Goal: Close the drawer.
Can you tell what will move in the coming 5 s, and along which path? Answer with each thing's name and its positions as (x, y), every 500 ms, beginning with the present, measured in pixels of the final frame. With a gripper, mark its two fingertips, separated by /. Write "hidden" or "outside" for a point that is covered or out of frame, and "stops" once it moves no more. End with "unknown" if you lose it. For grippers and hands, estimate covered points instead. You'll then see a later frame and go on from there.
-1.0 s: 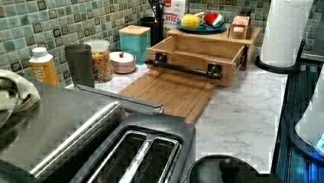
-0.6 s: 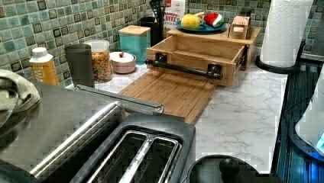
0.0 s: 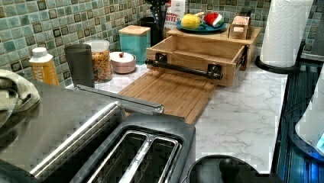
wooden drawer with black handle: (195, 60) (195, 60) (195, 60) (195, 60) (195, 60) (196, 59) (200, 55) (204, 52) (208, 48) (209, 47) (210, 46)
black robot gripper: (158, 28)/(160, 27) (161, 45)/(163, 44) (168, 63)/(171, 62) (173, 78)/(176, 77) (174, 80)/(177, 79) (175, 78)/(178, 77) (182, 72)/(184, 71) (188, 67)/(190, 66) (194, 62)/(196, 61) (196, 59)/(199, 58) (197, 58)/(200, 57)

